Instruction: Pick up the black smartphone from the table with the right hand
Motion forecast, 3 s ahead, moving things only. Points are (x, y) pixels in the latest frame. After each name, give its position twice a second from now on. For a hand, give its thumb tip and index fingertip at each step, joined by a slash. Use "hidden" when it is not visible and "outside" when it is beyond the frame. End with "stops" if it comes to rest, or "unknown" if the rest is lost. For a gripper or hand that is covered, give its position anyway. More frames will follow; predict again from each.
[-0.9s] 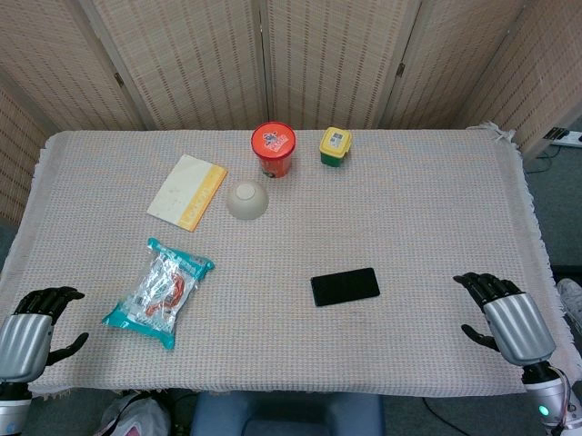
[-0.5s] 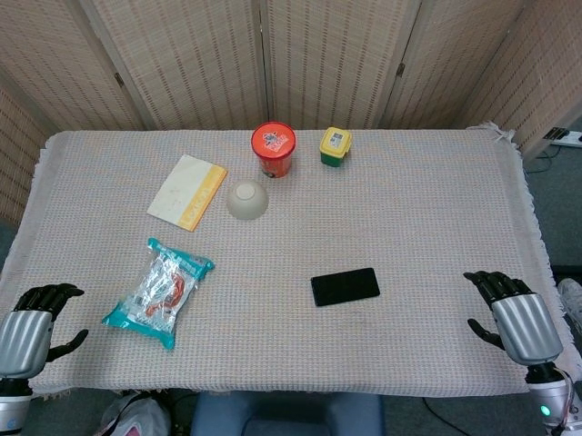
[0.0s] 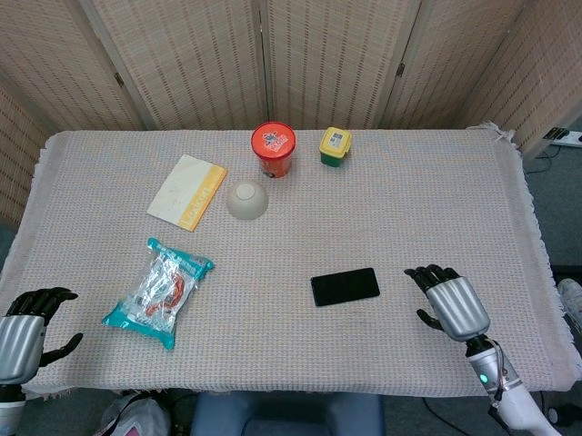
black smartphone with blue back: (345, 287) (345, 287) (345, 287) (344, 286) (339, 281) (335, 268) (333, 261)
left robot hand: (81, 334)/(76, 295) (67, 340)/(61, 301) (61, 342)/(55, 303) (59, 342)/(53, 303) (57, 342)/(50, 302) (56, 340)/(48, 302) (53, 340)/(45, 302)
right robot hand: (418, 312)/(406, 271) (375, 304)/(356, 270) (360, 303)/(340, 272) (356, 300)/(339, 272) (350, 292)/(335, 271) (345, 273)/(333, 256) (350, 254)/(339, 231)

